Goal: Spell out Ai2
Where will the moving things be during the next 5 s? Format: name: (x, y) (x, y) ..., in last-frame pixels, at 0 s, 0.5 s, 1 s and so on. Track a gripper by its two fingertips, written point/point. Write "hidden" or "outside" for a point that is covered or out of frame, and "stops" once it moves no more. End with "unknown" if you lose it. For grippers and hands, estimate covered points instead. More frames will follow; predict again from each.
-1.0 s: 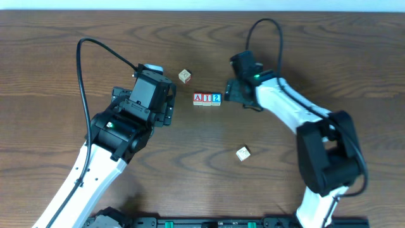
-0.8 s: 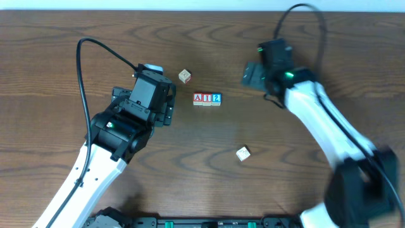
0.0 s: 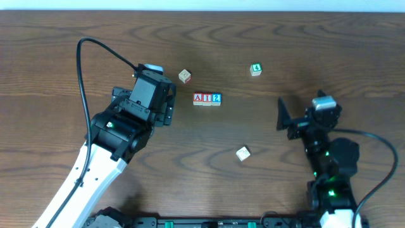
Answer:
robot's left gripper: (127, 93)/(162, 100) (127, 93)/(162, 100) (127, 93)/(162, 100) (127, 93)/(162, 100) (127, 93)/(162, 100) (127, 93)/(162, 100) (106, 90)/(145, 90) (92, 117)/(128, 114) (93, 122)/(129, 121) (101, 128)/(134, 128) (101, 128)/(134, 128)
robot's right gripper: (279, 97)/(315, 91) (283, 112)/(320, 105) (287, 115)/(324, 110) (282, 125)/(317, 121) (285, 129)/(319, 127) stops

